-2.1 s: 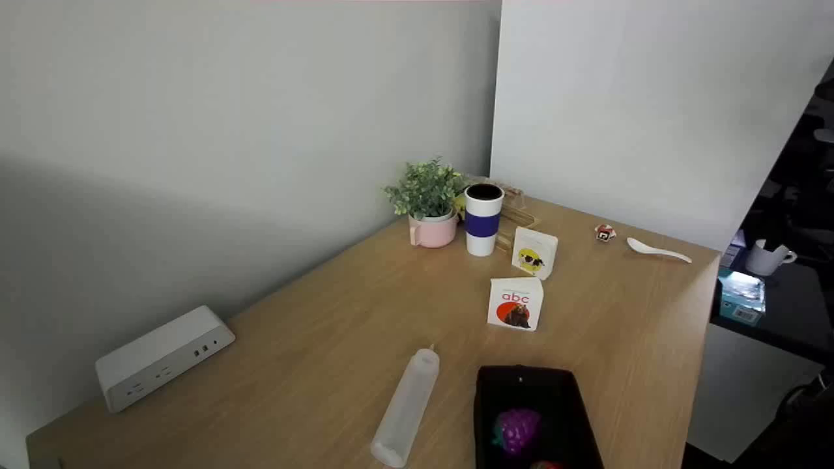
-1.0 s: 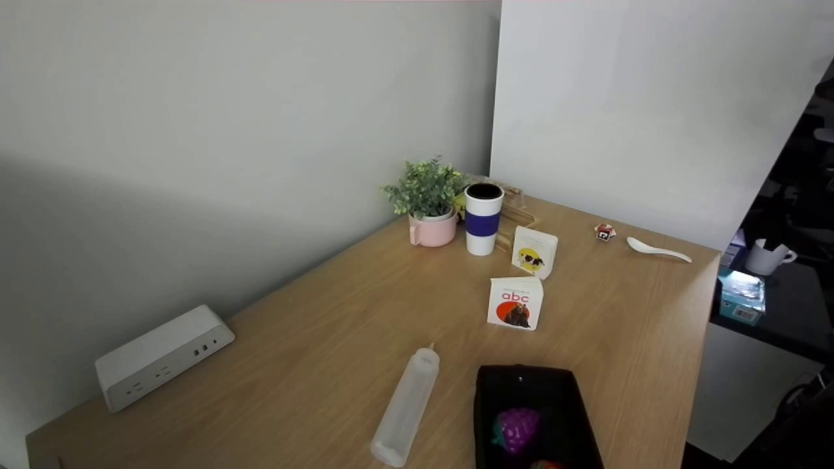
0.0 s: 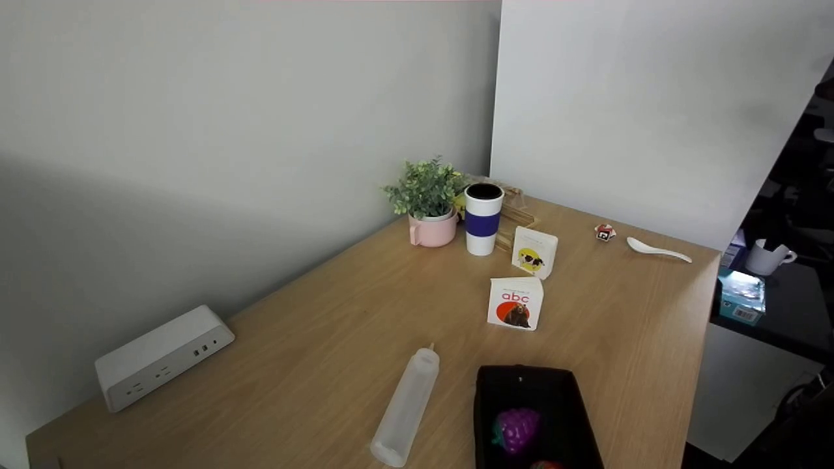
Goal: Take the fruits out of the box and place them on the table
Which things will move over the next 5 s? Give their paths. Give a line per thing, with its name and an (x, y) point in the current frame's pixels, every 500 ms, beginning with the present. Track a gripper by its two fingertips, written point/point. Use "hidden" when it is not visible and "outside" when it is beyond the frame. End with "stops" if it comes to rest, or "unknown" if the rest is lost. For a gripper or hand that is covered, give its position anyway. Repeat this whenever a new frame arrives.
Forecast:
purple toy grapes: (516, 430) (516, 430) (516, 430) (516, 430) (516, 430) (516, 430) (516, 430) (516, 430) (516, 430) (516, 430) (505, 417)
gripper: outside (781, 168)/(827, 189) (704, 257)/(761, 292) (685, 261)/(734, 295) (638, 289)/(663, 324) (601, 342)/(612, 385) (600, 346)/(613, 392) (584, 353)/(592, 396) (546, 383)/(545, 425) (532, 398)/(526, 442) (507, 393)/(493, 435)

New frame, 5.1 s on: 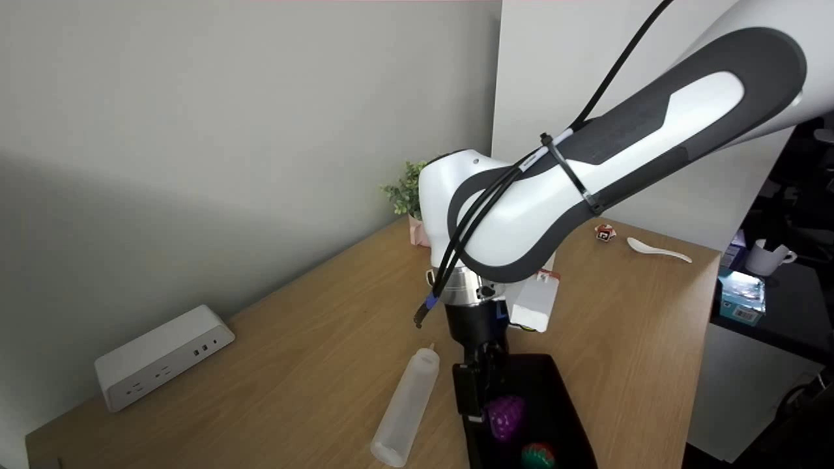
purple toy grapes: (503, 416) (481, 402) (484, 389) (486, 384) (484, 381) (483, 367) (486, 335) (506, 323) (534, 338) (552, 336) (530, 348)
red toy strawberry: (538, 457) (509, 441) (505, 426) (504, 419) (504, 419) (504, 419) (504, 419) (504, 419) (506, 417) (519, 401) (516, 402)
black box: (525, 425) (502, 412) (498, 402) (498, 397) (498, 397) (498, 397) (498, 397) (498, 397) (500, 395) (516, 380) (513, 381)
gripper: (500, 390)/(485, 432) (479, 377)/(459, 415) (489, 362)/(466, 401) (492, 362)/(471, 399) (485, 367)/(468, 399) (483, 352)/(465, 383) (489, 317)/(469, 346) (508, 308)/(487, 333) (538, 326)/(515, 344) (564, 339)/(539, 351) (565, 338)/(540, 351)

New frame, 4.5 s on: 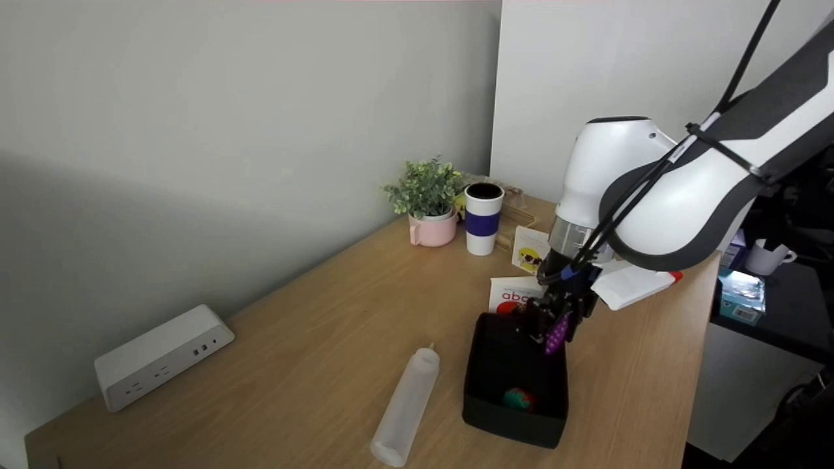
purple toy grapes: (554, 335) (532, 347) (520, 355) stops
gripper: (564, 338)/(539, 351) (566, 339)/(541, 351) (558, 321)/(533, 338) (546, 316)/(523, 336) (530, 334)/(509, 356) (528, 351)/(508, 374) (527, 347)/(507, 366) (525, 337)/(491, 361) (504, 326)/(458, 330) (496, 306)/(450, 292) (499, 298)/(454, 276)

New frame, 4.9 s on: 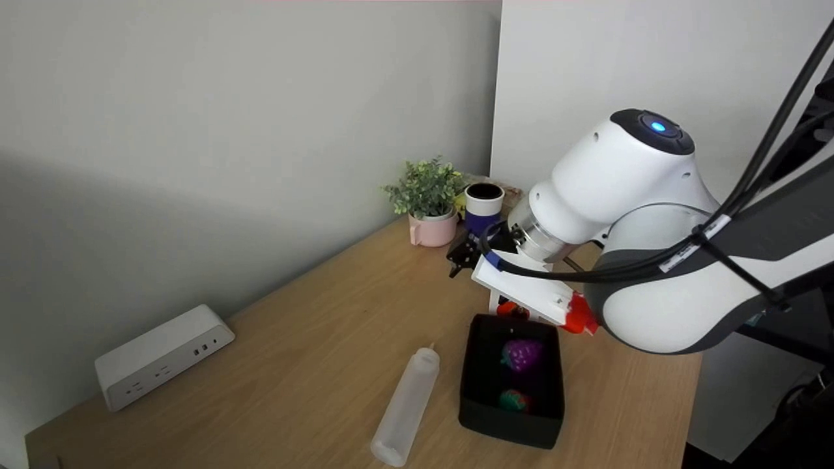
purple toy grapes: (521, 356) (521, 356) (521, 356) (521, 356) (521, 356) (520, 356) (518, 356) (512, 353) (508, 349) (501, 334) (498, 310)
red toy strawberry: (515, 403) (515, 403) (515, 403) (515, 403) (515, 403) (515, 403) (515, 403) (506, 400) (498, 395) (498, 388) (499, 386)
black box: (512, 382) (512, 382) (512, 382) (512, 382) (512, 382) (512, 382) (511, 382) (502, 378) (495, 373) (496, 367) (496, 365)
gripper: (499, 297)/(454, 274) (501, 301)/(456, 279) (512, 318)/(463, 297) (531, 333)/(479, 307) (545, 355)/(492, 328) (546, 367)/(494, 341) (538, 378)/(491, 355) (521, 373)/(495, 362) (518, 372)/(493, 361) (508, 353)/(484, 342) (503, 327)/(479, 316)

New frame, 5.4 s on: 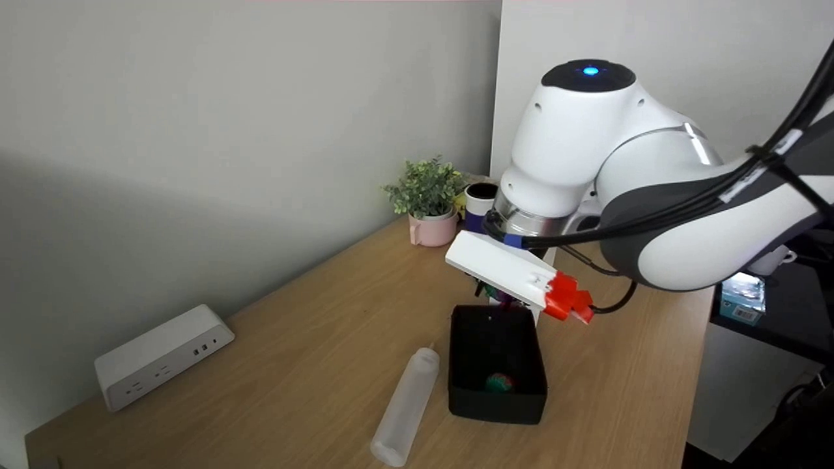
purple toy grapes: (498, 290) (514, 281) (537, 313) (557, 327) (578, 342) (598, 356) (614, 368) (615, 375) stops
red toy strawberry: (499, 386) (499, 386) (499, 386) (499, 386) (499, 386) (499, 386) (489, 384) (473, 382) stops
black box: (496, 365) (496, 365) (496, 365) (496, 365) (496, 365) (496, 365) (485, 363) (470, 363) stops
translucent squeeze bottle: (405, 406) (405, 406) (405, 406) (405, 406) (405, 406) (405, 406) (400, 406) (388, 404) stops
gripper: (504, 306)/(479, 294) (517, 297)/(491, 288) (546, 330)/(519, 327) (606, 348)/(579, 351) (635, 347)/(608, 352) (612, 345)/(573, 350) (583, 336)/(531, 339) (557, 324)/(503, 325) (539, 314)/(484, 314) (511, 333)/(454, 335) (505, 346)/(449, 349)

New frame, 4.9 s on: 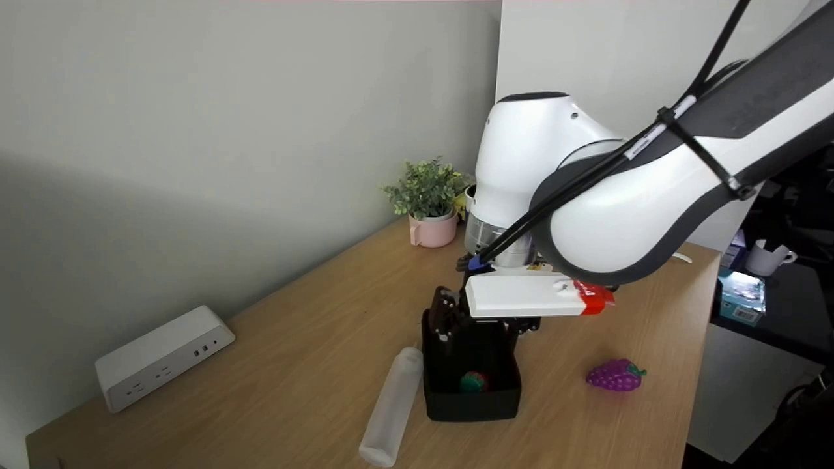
red toy strawberry: (473, 382) (474, 383) (474, 383) (476, 383) (477, 383) (475, 380) (483, 375) (501, 373) (534, 377) (568, 381) (587, 391)
black box: (470, 363) (470, 363) (470, 363) (471, 363) (472, 363) (472, 363) (472, 363) (472, 363) (480, 369) (486, 373) (486, 373)
gripper: (505, 347)/(449, 350) (507, 351)/(452, 355) (508, 363)/(453, 367) (506, 374)/(454, 379) (491, 380)/(464, 383) (488, 378)/(462, 380) (480, 362)/(453, 363) (501, 358)/(472, 358) (549, 372)/(518, 370) (582, 374)/(549, 371) (599, 383)/(565, 380)

